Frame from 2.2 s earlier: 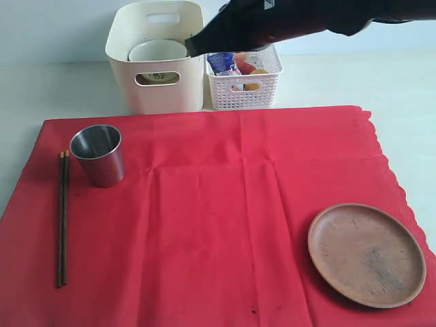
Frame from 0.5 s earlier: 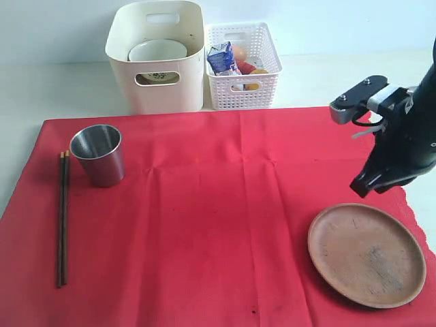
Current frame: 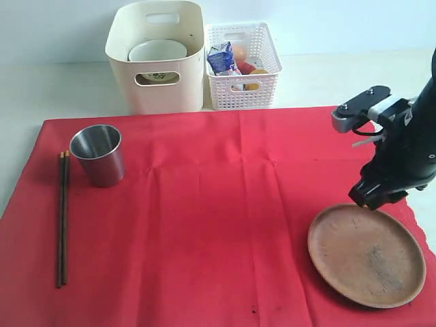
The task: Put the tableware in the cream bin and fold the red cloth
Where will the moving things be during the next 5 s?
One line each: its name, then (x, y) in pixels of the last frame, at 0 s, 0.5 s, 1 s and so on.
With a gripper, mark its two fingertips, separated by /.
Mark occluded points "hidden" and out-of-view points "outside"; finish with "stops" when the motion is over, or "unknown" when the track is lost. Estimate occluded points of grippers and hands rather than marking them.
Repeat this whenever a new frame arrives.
brown wooden plate: (367, 255) (368, 254) (367, 256) (354, 253) (295, 228) (255, 211) (245, 207) (237, 207) (218, 161) (193, 83) (166, 31)
robot's right gripper: (366, 203)/(386, 189) (360, 237)/(377, 214) (361, 233)/(382, 206) (370, 227)/(378, 218) (326, 206)/(329, 205) (286, 184)/(288, 185) (276, 188)/(293, 192) (262, 202)/(282, 204) (262, 174)/(267, 175) (237, 78)/(241, 80) (207, 28)/(211, 31)

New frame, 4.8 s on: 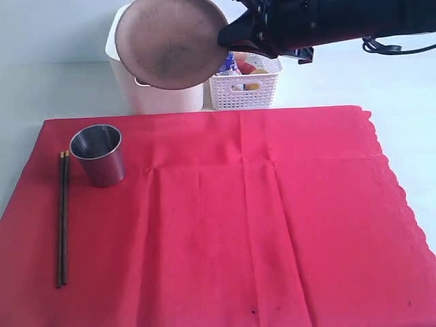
brown wooden plate: (172, 42) (159, 16) (142, 5) (148, 27) (154, 49) (161, 71) (161, 71) (161, 71) (161, 71) hidden hidden
white bowl: hidden (157, 59) (157, 59) (160, 54) (162, 50) (164, 46) (168, 45) (171, 43) stops
robot's right gripper: (218, 39)/(222, 42) (200, 19)/(204, 22) (181, 7)/(185, 11) (188, 18)/(192, 21) (193, 19)/(197, 22) (180, 15)/(199, 30) outside (122, 10)/(124, 10) (96, 88)/(105, 84) (89, 142)/(124, 120) (96, 142)/(130, 120)

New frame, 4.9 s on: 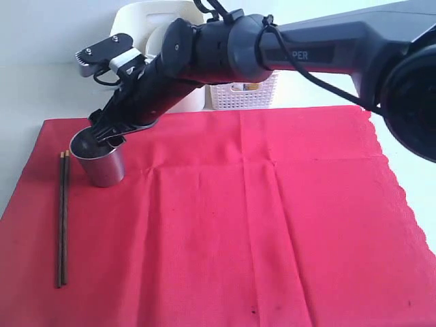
steel cup: (97, 155) (97, 155) (101, 155) (106, 154) (89, 120) (103, 36) (122, 24) (140, 33) (153, 59) (153, 69) (153, 69)
robot's right gripper: (95, 140)/(129, 118) (98, 145)/(131, 123) (109, 142)/(124, 132) (115, 143)/(118, 142) (98, 113)/(101, 111) (96, 27)/(100, 25) (155, 24)/(159, 24) (159, 21)/(162, 20) (161, 30)/(169, 28) (128, 5)/outside (49, 88)/(65, 73)

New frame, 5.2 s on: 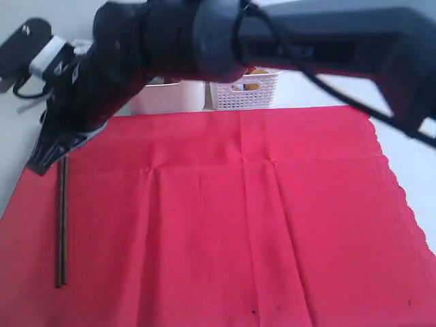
dark wooden chopstick: (60, 219) (60, 219) (60, 219) (61, 218) (68, 210) (74, 213) (74, 212) (76, 207) (77, 207) (79, 207) (81, 206)
dark wooden chopstick: (65, 217) (65, 217) (65, 217) (68, 216) (82, 210) (79, 211) (80, 210) (84, 205) stops
robot's right gripper: (51, 139)/(60, 129) (58, 202)/(72, 185) (34, 219)/(60, 187) (45, 226)/(64, 201) (62, 211)/(62, 211) (70, 198)/(80, 189) (57, 212)/(83, 189) (68, 201)/(69, 199) (67, 195)/(67, 194) (58, 203)/(83, 182) (71, 196)/(72, 195)

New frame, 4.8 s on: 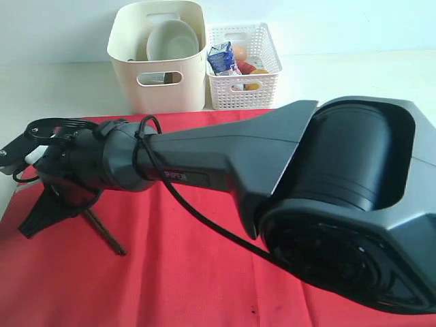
dark wooden chopstick: (81, 206) (82, 206) (84, 204) (87, 203) stops
dark wooden chopstick: (84, 204) (89, 203) (90, 202) (97, 192) (101, 187) (101, 187) (101, 187) (98, 191) (92, 198) stops
robot's right gripper: (68, 202)/(78, 193) (72, 196)/(72, 196) (70, 203)/(93, 184) (79, 195)/(80, 193) (80, 190)/(81, 190) (89, 188)/(89, 187) (67, 211)/(110, 179) (85, 202)/(93, 196) (85, 199)/(91, 195) (90, 214)/(105, 201) (94, 213)/(101, 207)

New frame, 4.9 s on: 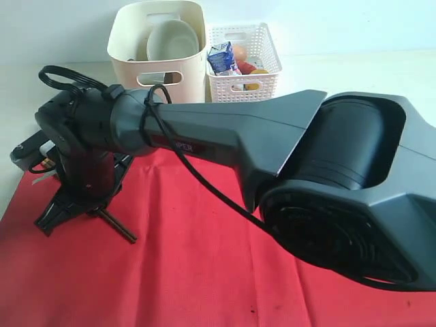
dark wooden chopstick: (88, 202) (88, 202) (87, 202) (97, 206) (106, 210) (115, 215) stops
dark wooden chopstick: (91, 200) (91, 200) (91, 200) (100, 201) (110, 201) (119, 202) (117, 134) (141, 20) (156, 1) (157, 23) (158, 44)
robot's right gripper: (94, 214)/(101, 207) (92, 209)/(93, 208) (85, 189)/(85, 189) (78, 209)/(98, 192) (88, 212)/(94, 206) (117, 208)/(119, 205) (118, 144)/(121, 141) (129, 2)/(133, 1) outside (134, 14)/(167, 9) (171, 8)/(188, 2)

